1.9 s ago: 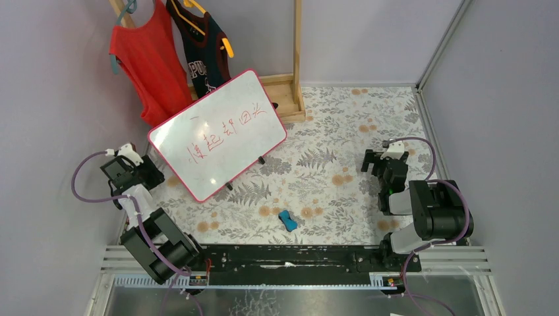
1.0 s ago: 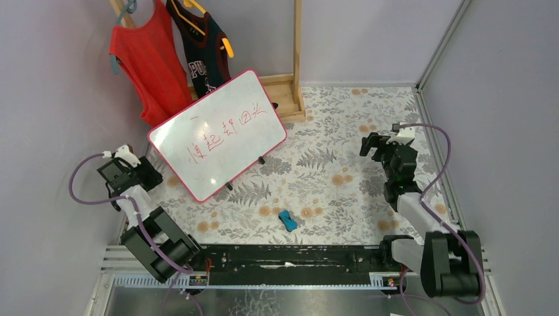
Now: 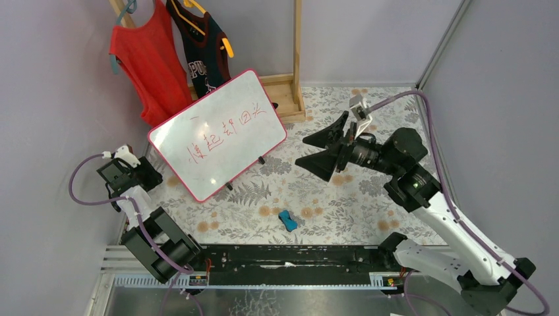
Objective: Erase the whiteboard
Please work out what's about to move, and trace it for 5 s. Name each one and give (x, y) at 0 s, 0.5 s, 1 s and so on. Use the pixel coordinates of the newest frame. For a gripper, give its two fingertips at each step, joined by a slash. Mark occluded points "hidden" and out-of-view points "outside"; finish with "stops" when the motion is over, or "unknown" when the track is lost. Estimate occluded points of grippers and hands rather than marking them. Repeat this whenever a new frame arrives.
robot's right gripper: (294, 159)/(300, 142) (275, 165)/(303, 153) (284, 173)/(307, 163) (293, 206)/(313, 196) (291, 228)/(306, 219) (284, 225)/(297, 217) (282, 226)/(294, 219) (283, 227)/(293, 220) (282, 226)/(292, 220) (282, 225)/(290, 220) (285, 222)/(289, 220)

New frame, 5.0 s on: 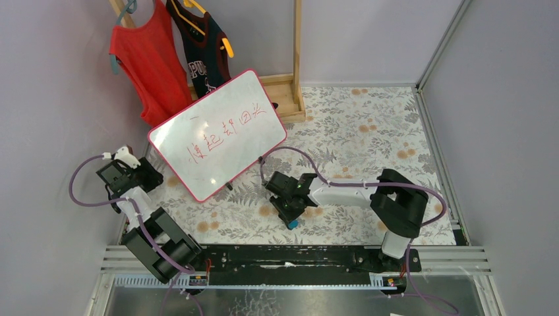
blue eraser: (288, 219) (293, 210) hidden hidden (292, 208) (289, 207) (286, 207) (286, 207) (285, 207) stops
robot's left gripper: (151, 179)/(160, 175) (152, 178)/(162, 174) (137, 180)/(145, 176) (146, 167)/(153, 167) (149, 158)/(155, 159) (148, 156)/(153, 157) (153, 148)/(157, 149) (160, 142)/(163, 143) (167, 140)/(169, 141) stops
robot's right gripper: (285, 222)/(289, 219) (291, 209)/(296, 207) (295, 208)/(299, 205) (293, 208)/(298, 206) (291, 208)/(296, 206) (287, 207)/(291, 205) (283, 207)/(288, 204) stops

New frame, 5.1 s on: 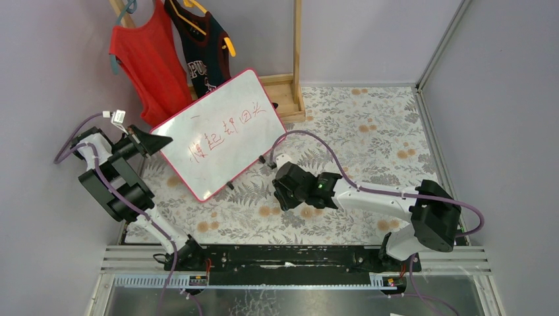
blue eraser: (284, 202) (278, 176) (268, 129) (259, 108) (269, 105) (267, 106) (245, 121) (262, 102) (265, 100) (255, 106) (244, 115)
robot's right gripper: (280, 202)/(284, 199) (275, 177)/(280, 175) (266, 127)/(270, 125) (258, 111)/(262, 109) (268, 106)/(272, 104) (262, 109)/(266, 107) (241, 124)/(245, 121) (258, 101)/(262, 99) (260, 102)/(265, 100) (250, 111)/(254, 108) (240, 119)/(244, 116)

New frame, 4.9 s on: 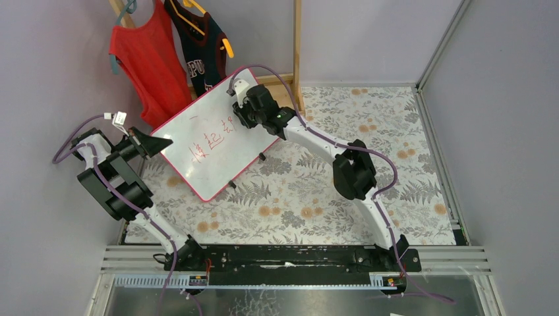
blue eraser: (241, 117) (267, 105) (265, 105) (255, 106) (250, 106) (253, 103) (254, 105) (259, 104) (257, 107) (232, 128) (230, 130)
robot's right gripper: (239, 120)/(243, 116) (263, 107)/(268, 104) (266, 109)/(270, 106) (251, 108)/(255, 106) (248, 105)/(252, 102) (250, 103)/(254, 101) (252, 108)/(256, 105) (259, 104)/(263, 101) (256, 106)/(260, 104) (229, 133)/(232, 129) (222, 139)/(226, 135)

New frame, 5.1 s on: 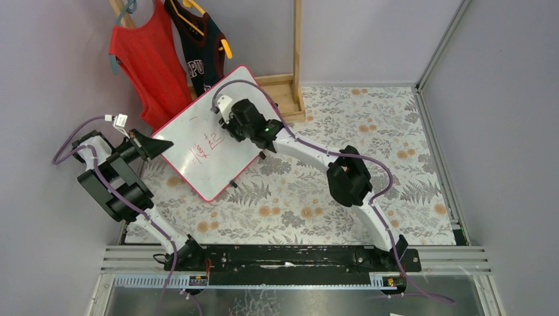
blue eraser: (230, 130) (239, 113) (223, 121) (214, 131) (227, 120) (238, 112) (222, 130) (203, 152) (206, 146) (223, 127) (225, 125)
robot's right gripper: (229, 131)/(233, 128) (245, 108)/(249, 105) (212, 129)/(216, 125) (211, 133)/(215, 129) (223, 121)/(226, 117) (238, 110)/(242, 107) (220, 128)/(224, 125) (192, 166)/(195, 162) (205, 149)/(208, 145) (227, 124)/(231, 121) (224, 125)/(228, 121)

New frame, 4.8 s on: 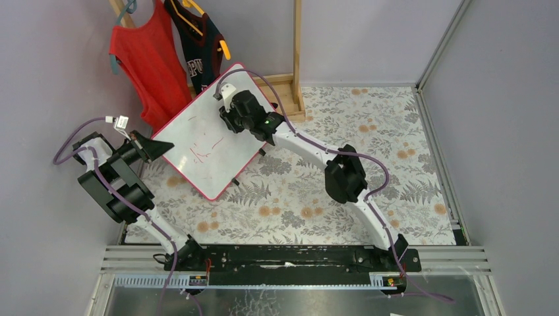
blue eraser: (229, 121) (217, 132) (194, 154) (194, 154) (235, 119) (245, 125) (215, 152) (199, 165) (219, 144) (218, 137) (196, 158)
robot's right gripper: (226, 124)/(230, 121) (214, 133)/(218, 129) (193, 158)/(196, 154) (193, 158)/(197, 155) (231, 122)/(235, 120) (245, 125)/(249, 123) (212, 153)/(216, 149) (194, 170)/(197, 166) (213, 148)/(217, 144) (232, 119)/(236, 116) (191, 162)/(195, 158)

